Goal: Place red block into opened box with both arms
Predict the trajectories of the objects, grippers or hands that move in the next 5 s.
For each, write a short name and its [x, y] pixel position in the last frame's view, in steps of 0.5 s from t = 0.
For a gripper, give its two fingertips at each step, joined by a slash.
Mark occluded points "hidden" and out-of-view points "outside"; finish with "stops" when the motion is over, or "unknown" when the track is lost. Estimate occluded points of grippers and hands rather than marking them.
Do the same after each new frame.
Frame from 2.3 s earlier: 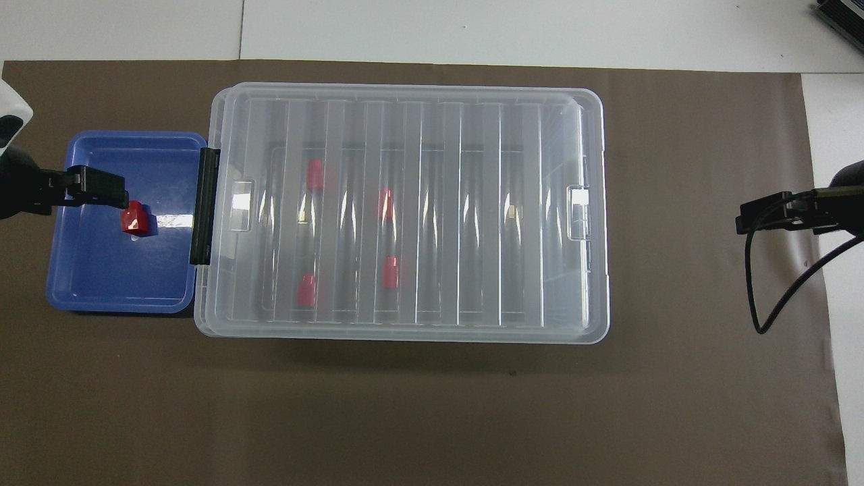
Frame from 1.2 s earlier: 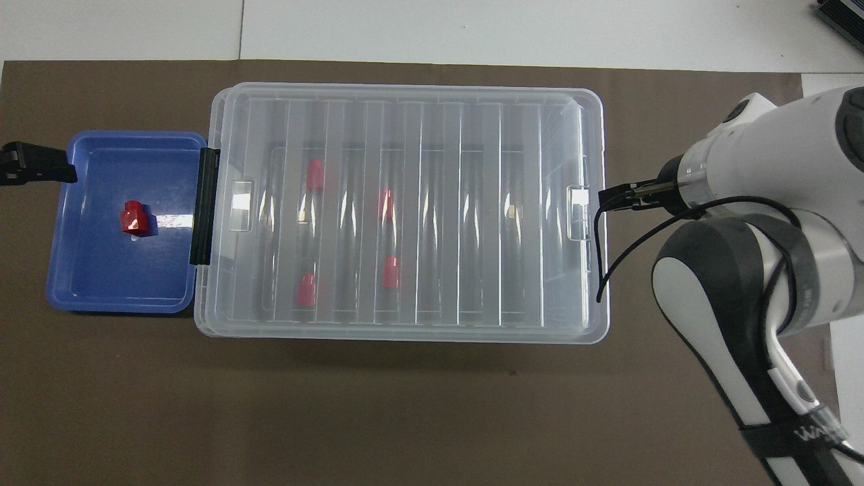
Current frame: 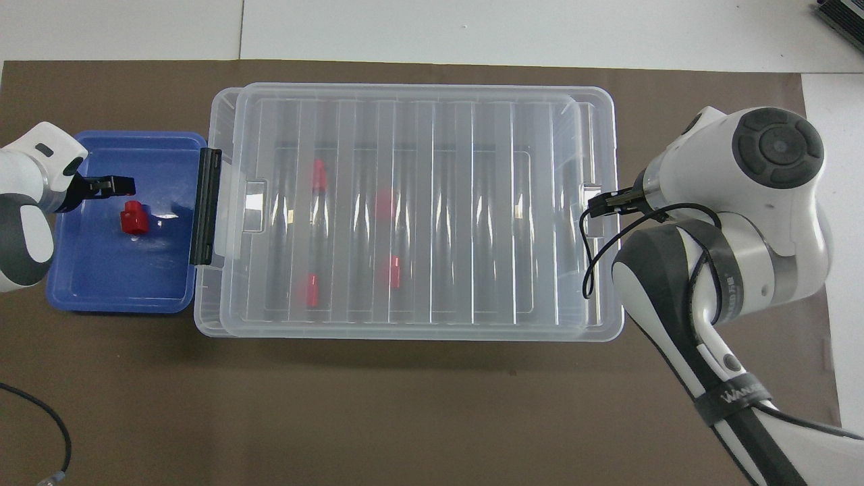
clear plastic lid: [424, 212] [449, 212] [472, 212] [490, 213] [507, 214] [521, 215] [530, 215] [539, 215] [547, 216] stops
red block: [135, 219] [135, 219] [138, 220] [129, 208] [115, 190] [132, 169] [188, 151] [242, 147] [278, 184] [286, 194] [303, 188]
robot's left gripper: [127, 186]/[75, 192] [145, 197]/[96, 202] [153, 202]/[126, 205] [146, 199]/[130, 202] [95, 167]/[75, 172] [137, 151]/[117, 160] [190, 122]/[174, 136] [256, 125]/[241, 138] [279, 164]/[261, 172] [308, 174]/[291, 180] [307, 167]/[291, 172]
robot's right gripper: [662, 197]/[606, 207] [690, 193]/[632, 202] [710, 195]/[651, 202] [732, 199]/[671, 206] [751, 202]/[689, 208] [769, 202]/[705, 210] [781, 203]/[715, 210] [794, 203]/[727, 211] [801, 202]/[733, 211] [797, 210]/[729, 212] [802, 231]/[732, 224]

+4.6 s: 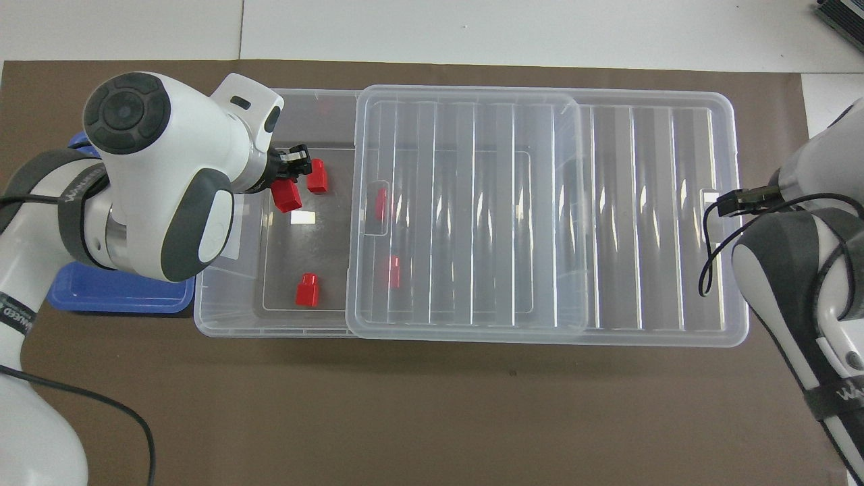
red block: [286, 194] [304, 188] [300, 189] [302, 205] [304, 217] stops
robot's left gripper: [311, 174]/[294, 179] [306, 166]/[290, 171] [305, 170]/[290, 175] [309, 189]/[293, 193] [310, 198]/[294, 202] [310, 200]/[295, 203] [310, 200]/[295, 204] [322, 197]/[282, 206] [321, 193]/[276, 203] [308, 190]/[259, 203] [289, 184]/[231, 205]
robot's right gripper: [797, 212]/[729, 213] [805, 233]/[735, 226] [813, 241]/[741, 234] [813, 242]/[740, 235] [813, 242]/[741, 235] [813, 242]/[741, 235] [813, 242]/[741, 235] [812, 243]/[740, 235] [812, 243]/[740, 236] [812, 243]/[740, 236] [797, 234]/[745, 230]

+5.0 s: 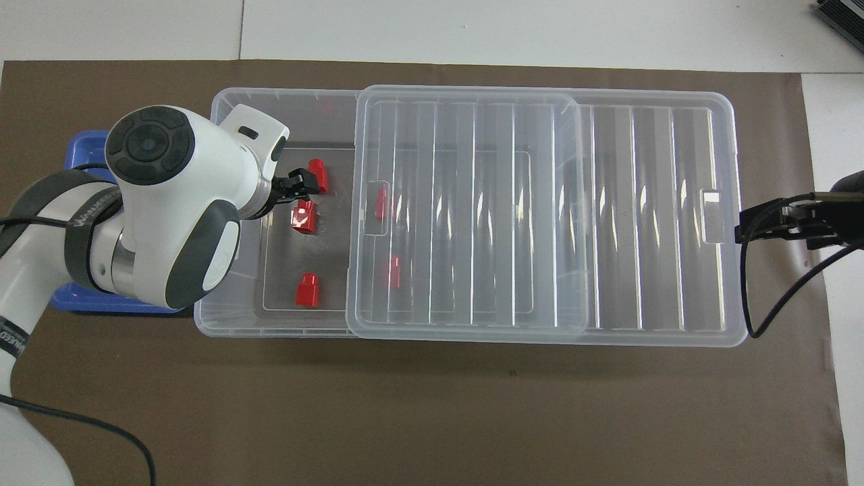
clear plastic lid: [547, 216] [547, 216] [547, 216] [547, 216] [541, 215] [508, 213] [475, 212] [454, 212] [435, 212] [421, 212] [417, 212]
robot's left gripper: [286, 182]/[228, 203] [138, 174]/[64, 192] [41, 200]/outside [42, 203]/outside [68, 207]/outside [71, 198]/outside [80, 199]/[3, 203] [89, 199]/[14, 206] [92, 200]/[17, 207] [93, 207]/[19, 213] [93, 211]/[19, 218]
robot's right gripper: [794, 233]/[746, 229] [783, 214]/[783, 213] [789, 192]/[788, 192] [751, 185]/[751, 185] [737, 184]/[737, 184] [701, 178]/[700, 178] [664, 176]/[663, 176] [643, 179]/[642, 179] [625, 181]/[624, 181] [617, 182]/[617, 182] [602, 187]/[601, 187]

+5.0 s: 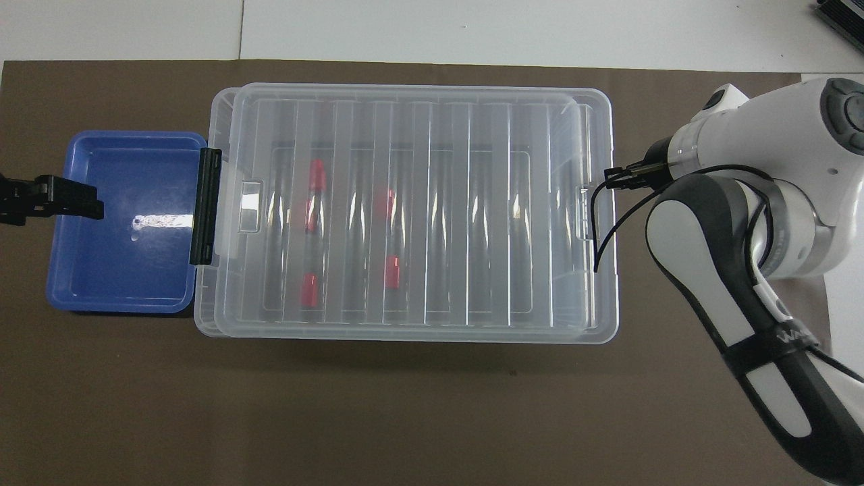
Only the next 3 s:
robot's right gripper: [602, 187]/[601, 187] [602, 187]/[602, 187] [644, 187]/[638, 188] [739, 217]/[686, 218] [795, 242]/[725, 236] [815, 239]/[739, 236] [812, 241]/[737, 237]

